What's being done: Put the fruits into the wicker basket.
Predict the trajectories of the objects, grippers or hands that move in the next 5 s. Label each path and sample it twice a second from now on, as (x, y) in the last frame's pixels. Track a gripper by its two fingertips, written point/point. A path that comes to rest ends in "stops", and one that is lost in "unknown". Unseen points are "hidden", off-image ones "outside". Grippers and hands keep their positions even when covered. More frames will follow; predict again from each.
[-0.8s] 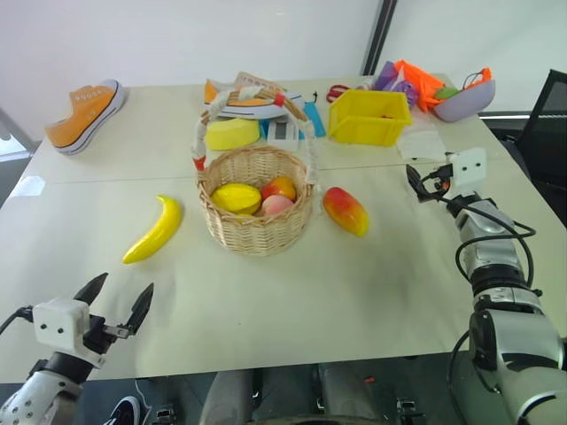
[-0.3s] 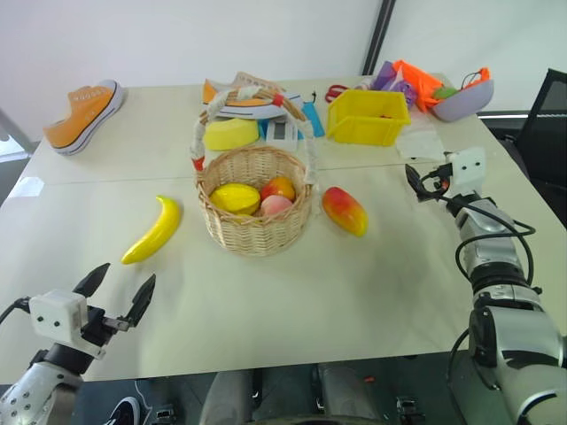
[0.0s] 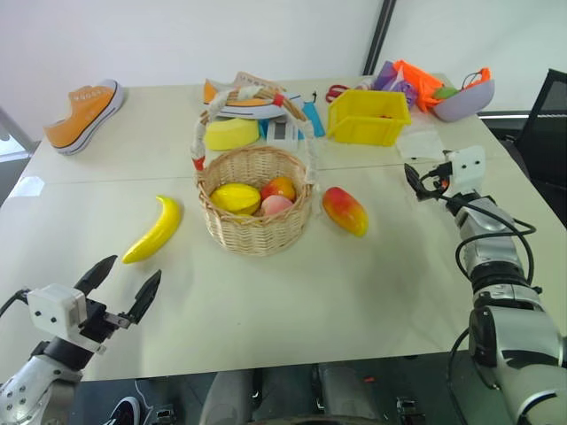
red-yellow mango: (346, 211) (346, 211) (346, 211) (349, 213) (352, 215) (318, 194) (257, 188) (246, 197) stops
yellow banana: (159, 231) (159, 231) (159, 231) (159, 231) (159, 231) (159, 231) (159, 231) (159, 231) (161, 230) (155, 226) (170, 214)
left gripper: (117, 255)/(160, 269) (174, 244)/(212, 269) (192, 247)/(227, 281) (185, 243)/(220, 275) (177, 239)/(214, 269) (163, 235)/(201, 262) (146, 234)/(187, 255) (112, 220)/(155, 233) (133, 218)/(169, 228) (140, 226)/(170, 232) (158, 226)/(186, 231)
right gripper: (404, 163)/(444, 151) (361, 192)/(388, 170) (340, 213)/(362, 188) (343, 222)/(361, 192) (345, 230)/(359, 197) (310, 216)/(323, 179) (243, 192)/(264, 157) (290, 228)/(297, 181) (314, 263)/(313, 209) (313, 261)/(313, 206) (310, 247)/(314, 193)

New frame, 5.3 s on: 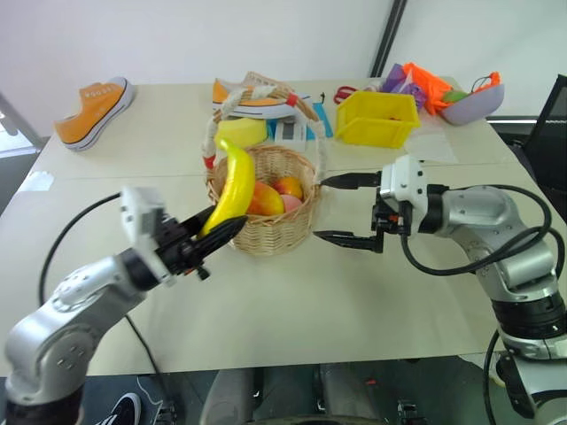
red-yellow mango: (252, 197) (252, 195) (252, 195) (248, 195) (253, 193) (278, 182) (303, 171) (376, 176) (396, 176) (399, 176) (394, 175)
yellow banana: (232, 190) (258, 158) (279, 181) (268, 179) (271, 172) (298, 162) (325, 151) (403, 161) (425, 165) (427, 167) (420, 165)
wicker basket: (264, 189) (264, 189) (263, 189) (258, 189) (263, 186) (290, 176) (317, 166) (394, 174) (414, 176) (416, 177) (410, 175)
left gripper: (219, 205)/(248, 216) (245, 170)/(272, 175) (249, 171)/(282, 183) (207, 172)/(240, 195) (163, 210)/(193, 239) (171, 206)/(201, 236) (179, 203)/(208, 232) (220, 191)/(242, 223) (232, 193)/(252, 225) (230, 196)/(249, 226) (209, 202)/(231, 229)
right gripper: (313, 233)/(319, 182) (315, 213)/(330, 166) (315, 213)/(330, 168) (313, 196)/(332, 157) (306, 160)/(332, 141) (336, 147)/(356, 136) (367, 135)/(379, 131) (451, 148)/(463, 145) (464, 162)/(491, 157) (449, 177)/(496, 168) (400, 208)/(439, 183)

